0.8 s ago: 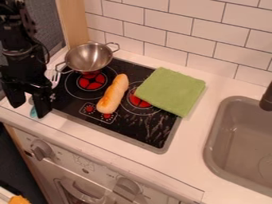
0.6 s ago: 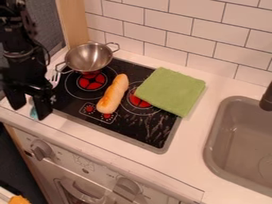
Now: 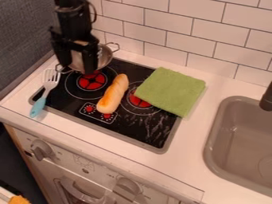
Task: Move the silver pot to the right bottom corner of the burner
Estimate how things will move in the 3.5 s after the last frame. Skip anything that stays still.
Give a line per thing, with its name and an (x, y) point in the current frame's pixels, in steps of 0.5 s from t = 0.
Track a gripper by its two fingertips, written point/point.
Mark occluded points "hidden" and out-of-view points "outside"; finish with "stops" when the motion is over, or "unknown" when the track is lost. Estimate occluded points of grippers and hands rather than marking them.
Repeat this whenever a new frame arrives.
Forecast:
silver pot: (88, 57) (87, 58) (80, 59) (73, 60) (79, 72) (104, 100) (129, 128) (132, 128)
black gripper: (65, 64)/(90, 73) (83, 67)/(105, 76) (83, 65)/(100, 70) (83, 62)/(94, 65) (93, 74)/(100, 75) (118, 105)/(125, 107) (142, 137)/(149, 139) (142, 142)/(159, 145)

